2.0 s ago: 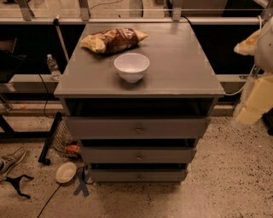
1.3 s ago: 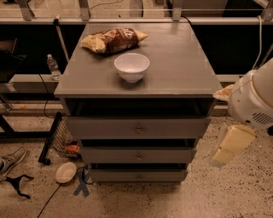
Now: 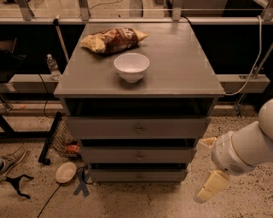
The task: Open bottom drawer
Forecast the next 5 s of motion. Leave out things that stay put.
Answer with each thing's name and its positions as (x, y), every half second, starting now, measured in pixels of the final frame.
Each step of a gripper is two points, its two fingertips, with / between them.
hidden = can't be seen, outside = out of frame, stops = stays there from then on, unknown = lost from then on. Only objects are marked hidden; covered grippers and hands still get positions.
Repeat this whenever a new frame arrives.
robot gripper: (199, 141)/(197, 201) (187, 158)/(184, 209) (181, 165)/(177, 214) (175, 169)/(171, 216) (161, 178)/(158, 216) (153, 184)/(150, 216) (154, 184)/(151, 216) (158, 176)/(154, 213) (158, 174)/(155, 211) (157, 175)/(155, 210) (156, 175)/(155, 210)

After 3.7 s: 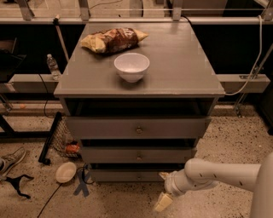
robot gripper: (159, 174)/(155, 211) (158, 174)/(155, 210) (157, 175)/(155, 210) (156, 174)/(154, 209) (154, 171)/(153, 205) (152, 167)/(151, 201) (151, 166)/(149, 201) (148, 166)/(147, 202) (147, 166)/(146, 203) (146, 167)/(145, 196) (145, 168)/(143, 189)

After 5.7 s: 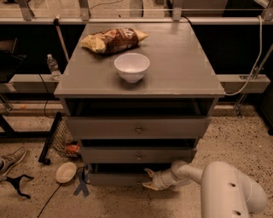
gray wooden drawer: (139, 175) (139, 176) (139, 179) (139, 179) (139, 181) (139, 183) (139, 185) (139, 187) stops
robot gripper: (145, 169)/(142, 184) (144, 172)/(142, 185) (142, 178)/(142, 187) (142, 179)/(142, 188) (142, 183)/(142, 192) (142, 186)/(142, 196) (142, 190)/(142, 200) (143, 193)/(143, 204) (143, 195)/(143, 205) (143, 195)/(143, 205) (142, 195)/(142, 209)

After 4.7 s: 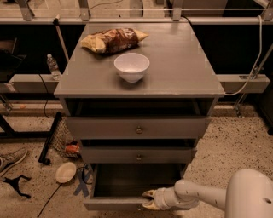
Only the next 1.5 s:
robot gripper: (143, 195)/(143, 205) (142, 195)/(142, 211) (144, 188)/(145, 216) (148, 183)/(147, 216)

